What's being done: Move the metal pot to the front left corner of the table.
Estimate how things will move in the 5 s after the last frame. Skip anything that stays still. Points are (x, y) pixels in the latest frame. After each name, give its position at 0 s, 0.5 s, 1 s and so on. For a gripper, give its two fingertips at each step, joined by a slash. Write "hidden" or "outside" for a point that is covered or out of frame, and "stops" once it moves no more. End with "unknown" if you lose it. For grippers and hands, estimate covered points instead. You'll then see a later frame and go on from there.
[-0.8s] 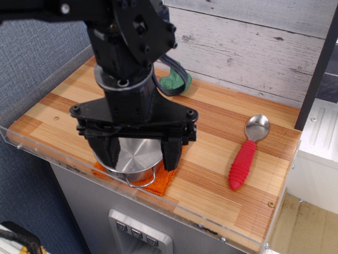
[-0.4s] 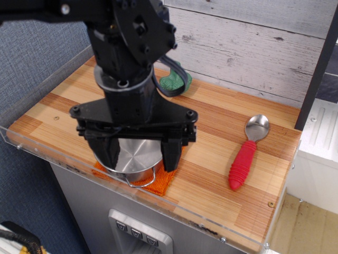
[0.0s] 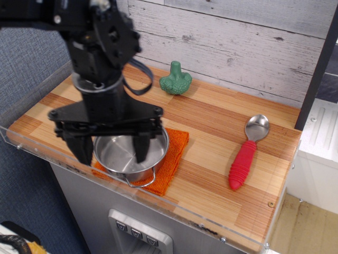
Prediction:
metal pot: (132, 149) (132, 149) (132, 149) (132, 149) (127, 145) (124, 123) (91, 107) (68, 109) (64, 113) (60, 114) (57, 115)
orange cloth: (142, 156) (142, 156) (142, 156) (142, 156) (137, 152) (137, 149) stops
black robot gripper: (86, 164)/(141, 161) (85, 161)/(132, 158) (83, 157)/(124, 154) (82, 154)/(115, 151) (88, 150)/(99, 149) (83, 132)/(93, 130) (50, 117)/(59, 115) (29, 117)/(38, 115) (27, 122)/(36, 120) (25, 122)/(38, 120) (25, 108)/(51, 105)

